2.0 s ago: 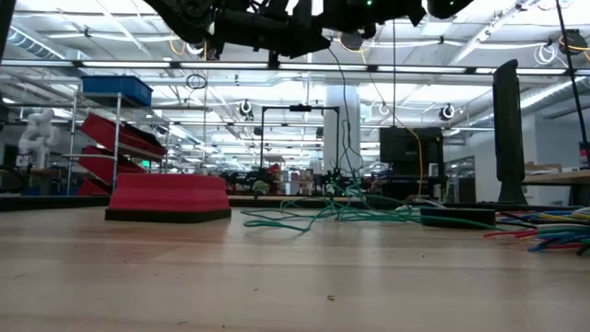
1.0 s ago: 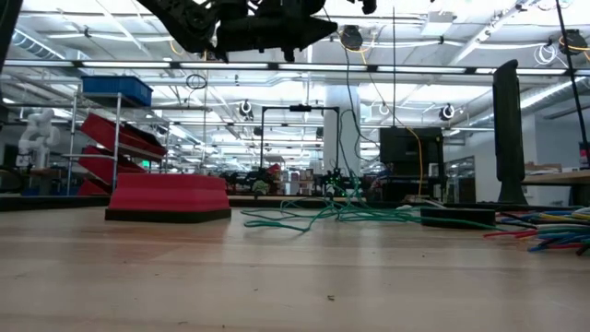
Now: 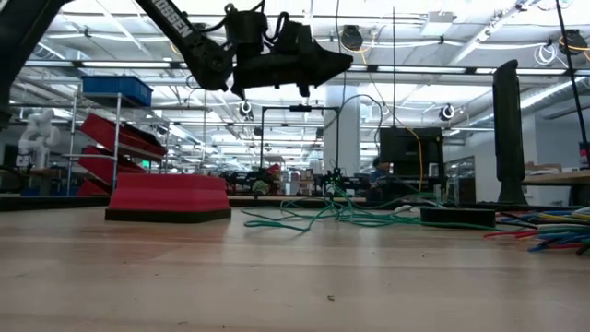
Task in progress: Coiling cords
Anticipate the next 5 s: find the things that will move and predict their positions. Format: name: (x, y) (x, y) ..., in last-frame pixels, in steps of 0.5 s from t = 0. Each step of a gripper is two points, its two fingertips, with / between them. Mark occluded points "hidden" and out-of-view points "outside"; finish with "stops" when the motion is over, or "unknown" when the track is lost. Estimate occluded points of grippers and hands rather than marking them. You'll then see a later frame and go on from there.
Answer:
green cord: (360, 189) (359, 189) (358, 190) (358, 193) (358, 196) (358, 198) (359, 200) (358, 202) (358, 200) stops
black spool: hidden hidden hidden hidden (344, 63) (373, 92) (378, 110) (366, 131) (349, 131) (332, 125) (330, 104)
robot's left gripper: (351, 63)/(352, 58) (345, 78)/(346, 74) (339, 89)/(340, 86) (331, 109)/(331, 109) (321, 123)/(321, 123) (319, 127)/(319, 127) (318, 129)/(318, 129) (317, 132)/(317, 132) (324, 115)/(324, 115) (337, 102)/(337, 102) (346, 95)/(346, 95)
robot's right gripper: outside outside outside outside (343, 51)/(343, 51) (370, 83)/(370, 83) (373, 94)/(373, 94) (363, 125)/(363, 125) (345, 118)/(345, 118) (332, 113)/(332, 113) (322, 83)/(322, 83)

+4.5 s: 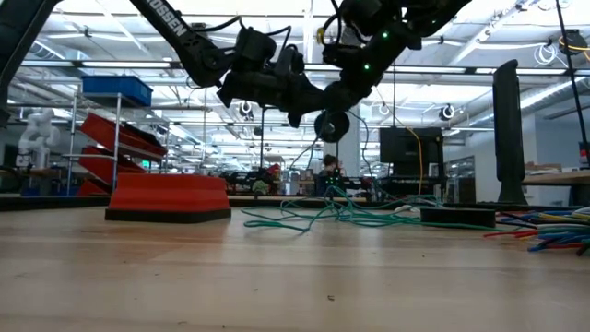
black spool: (332, 125) (330, 104) (329, 84) (328, 58) (328, 37) (339, 54) (339, 61) (334, 64) (328, 61) (321, 62) (319, 63)
robot's left gripper: (337, 102)/(337, 102) (346, 95)/(346, 95) (345, 92)/(345, 92) (341, 80)/(341, 80) (339, 80)/(339, 80) (328, 89)/(328, 89) (325, 79)/(325, 78) (326, 67)/(325, 64) (330, 40)/(328, 33) (337, 36)/(336, 29) (343, 48)/(343, 42)
robot's right gripper: (332, 113)/(332, 113) (322, 83)/(322, 83) (320, 70)/(320, 70) (326, 46)/(326, 46) (328, 21)/(328, 21) (343, 42)/(343, 42) (350, 56)/(350, 56) (345, 64)/(345, 64) (339, 47)/(339, 47) (328, 54)/(328, 54) (326, 51)/(326, 51)

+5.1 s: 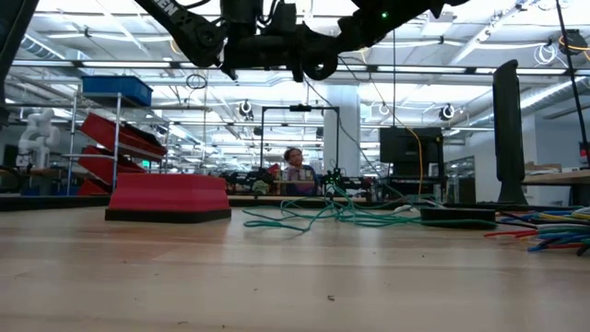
green cord: (357, 196) (357, 197) (357, 199) (358, 207) (359, 211) (359, 212) (359, 213) (359, 213) (359, 212) (358, 211) (358, 207)
black spool: (319, 63) (323, 72) (327, 82) (343, 125) (363, 159) (361, 186) (366, 192) (367, 193) (361, 190) (352, 171) (353, 132)
robot's left gripper: (343, 47)/(343, 42) (345, 46)/(347, 42) (341, 75)/(344, 72) (360, 146)/(363, 144) (362, 169)/(366, 167) (367, 172)/(372, 168) (365, 181)/(370, 176) (366, 182)/(370, 177) (366, 183)/(370, 178) (389, 172)/(389, 172) (400, 173)/(400, 173)
robot's right gripper: (326, 51)/(326, 51) (328, 47)/(328, 47) (335, 72)/(335, 72) (349, 113)/(349, 113) (369, 147)/(369, 147) (367, 173)/(367, 173) (370, 183)/(370, 183) (372, 184)/(372, 184) (365, 176)/(365, 175) (362, 167)/(362, 167) (362, 120)/(362, 120)

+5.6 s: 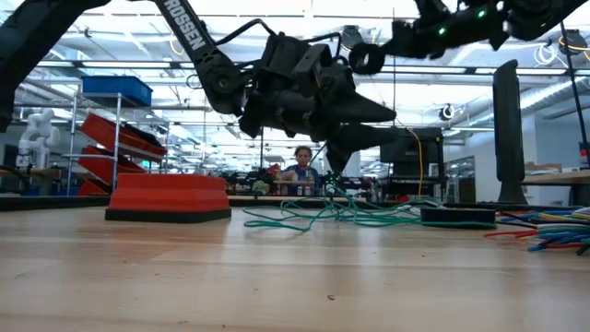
black spool: (367, 59) (379, 44) (378, 44) (378, 44) (374, 31) (371, 17) (370, 17) (368, 18) (368, 17) stops
robot's left gripper: (396, 138)/(393, 118) (368, 144)/(369, 134) (299, 101)/(298, 97) (308, 91)/(311, 90) (343, 64)/(347, 54) (377, 49)/(381, 38) (389, 63)/(393, 52) (393, 73)/(396, 62) (392, 81)/(394, 75) (391, 82)/(391, 81) (388, 99)/(388, 99)
robot's right gripper: (377, 51)/(377, 51) (390, 36)/(390, 36) (390, 36)/(390, 36) (389, 37)/(389, 37) (384, 21)/(384, 21) (382, 11)/(382, 11) (382, 9)/(382, 9) (380, 11)/(380, 11) (380, 11)/(380, 11) (379, 9)/(379, 9) (378, 6)/(378, 6)

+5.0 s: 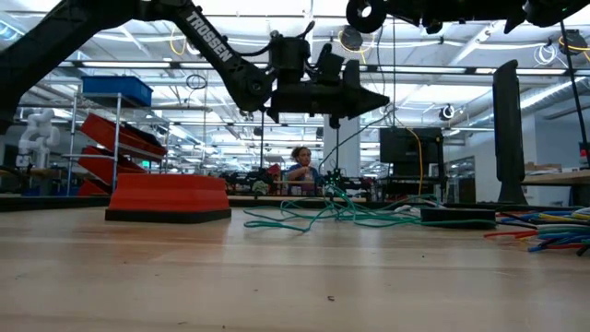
black spool: (366, 13) (368, 36) (372, 58) (371, 63) (369, 89) (358, 98) (351, 97) (344, 88) (341, 81) (337, 75) (334, 73)
robot's left gripper: (388, 99)/(388, 99) (366, 109)/(366, 109) (339, 99)/(339, 99) (328, 108)/(328, 108) (327, 91)/(327, 91) (326, 87)/(326, 87) (337, 78)/(338, 78) (352, 72)/(352, 72) (361, 81)/(362, 80) (352, 101)/(353, 100) (347, 106)/(349, 105)
robot's right gripper: (378, 6)/(378, 6) (379, 28)/(379, 28) (381, 49)/(381, 49) (380, 53)/(380, 53) (377, 77)/(377, 77) (367, 89)/(367, 89) (357, 87)/(357, 87) (354, 77)/(354, 77) (351, 72)/(351, 72) (347, 67)/(347, 67) (345, 65)/(345, 65)

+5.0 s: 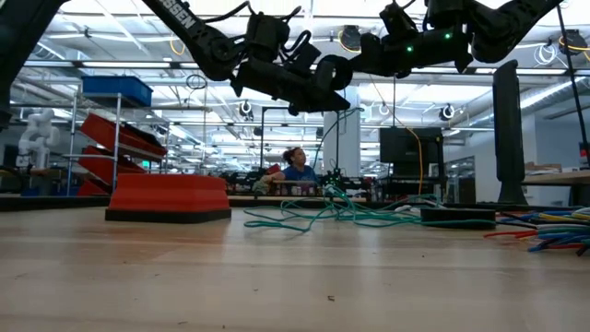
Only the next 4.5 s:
robot's left gripper: (347, 106)/(349, 105) (331, 125)/(336, 123) (325, 139)/(329, 138) (325, 152)/(328, 149) (332, 148)/(336, 146) (329, 150)/(336, 145) (325, 117)/(325, 103) (336, 114)/(338, 103) (336, 116)/(338, 111) (336, 118)/(337, 113)

